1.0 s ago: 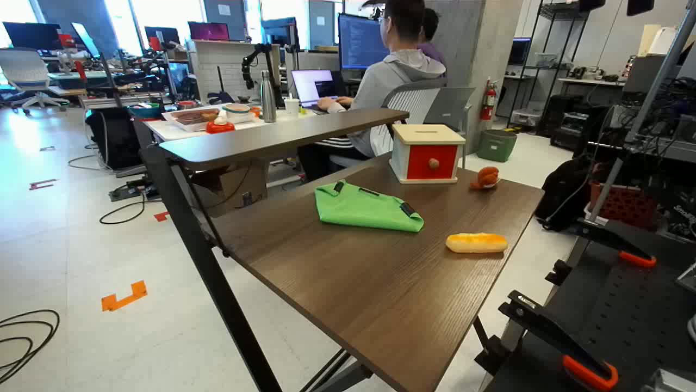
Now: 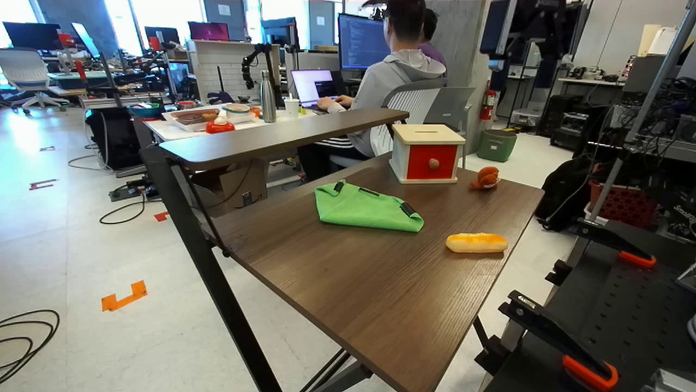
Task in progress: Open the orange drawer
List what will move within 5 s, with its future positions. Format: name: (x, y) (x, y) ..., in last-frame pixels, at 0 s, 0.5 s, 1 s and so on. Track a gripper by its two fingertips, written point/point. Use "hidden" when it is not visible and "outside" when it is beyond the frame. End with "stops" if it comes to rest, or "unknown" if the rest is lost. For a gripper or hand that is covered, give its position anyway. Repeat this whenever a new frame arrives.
gripper: (541, 87)/(500, 91) (515, 110)/(475, 114) (492, 120)/(456, 124) (474, 137)/(443, 142) (470, 149)/(439, 152) (463, 154)/(432, 156) (461, 164)/(431, 167) (454, 166)/(423, 170) (445, 162)/(413, 164) (447, 161)/(415, 162) (444, 168)/(426, 169)

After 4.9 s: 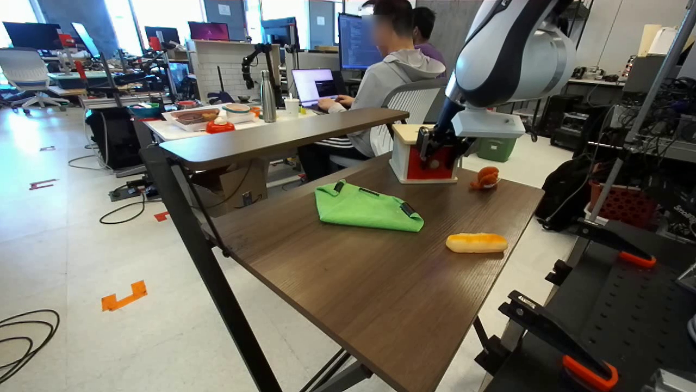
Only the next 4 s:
orange drawer with round wooden knob: (430, 159) (430, 159) (430, 159) (430, 160) (432, 163) (436, 168) stops
gripper: (446, 166)/(423, 167) (437, 170)/(428, 170) (437, 170)/(428, 171) (437, 171)/(428, 172) (440, 174)/(431, 175) (447, 181)/(438, 183) (459, 191)/(445, 193) (488, 195)/(455, 201) (500, 179)/(464, 185)

